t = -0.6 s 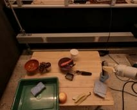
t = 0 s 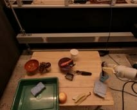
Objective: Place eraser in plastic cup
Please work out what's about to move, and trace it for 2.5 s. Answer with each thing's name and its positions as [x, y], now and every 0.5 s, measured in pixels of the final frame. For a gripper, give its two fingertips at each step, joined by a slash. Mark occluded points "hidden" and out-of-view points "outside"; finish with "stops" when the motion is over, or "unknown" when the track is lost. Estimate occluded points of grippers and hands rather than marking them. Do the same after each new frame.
black eraser: [104, 69] [103, 69] [103, 70] [103, 71] [103, 74] [104, 77]
robot's right gripper: [105, 67]/[103, 69] [105, 67]/[103, 69] [105, 67]/[103, 70] [108, 66]/[102, 73] [108, 66]/[102, 73] [110, 65]/[103, 72]

